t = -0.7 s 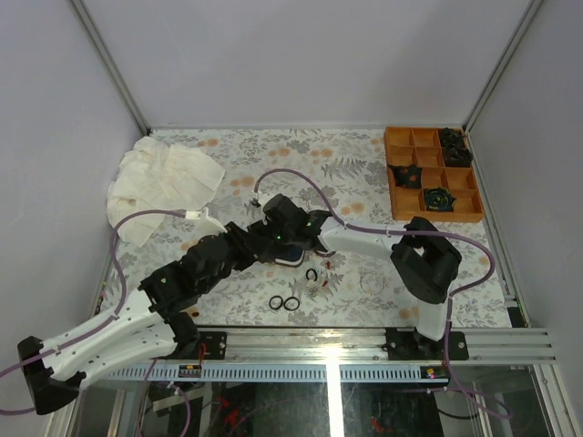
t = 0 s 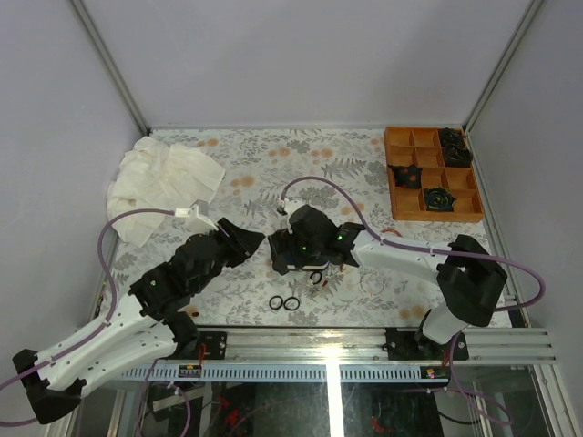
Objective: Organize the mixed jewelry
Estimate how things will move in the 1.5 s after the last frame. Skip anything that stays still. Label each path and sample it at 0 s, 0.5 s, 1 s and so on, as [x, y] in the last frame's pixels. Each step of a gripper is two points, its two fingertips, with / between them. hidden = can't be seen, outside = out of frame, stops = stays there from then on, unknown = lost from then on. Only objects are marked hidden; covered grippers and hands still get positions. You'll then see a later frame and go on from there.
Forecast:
robot's left gripper: [257, 240]/[264, 236] [244, 236]/[268, 225] [228, 221]/[256, 210] [222, 222]/[251, 211]
robot's right gripper: [275, 267]/[300, 255] [292, 245]/[321, 233] [343, 247]/[375, 237] [354, 245]/[387, 236]

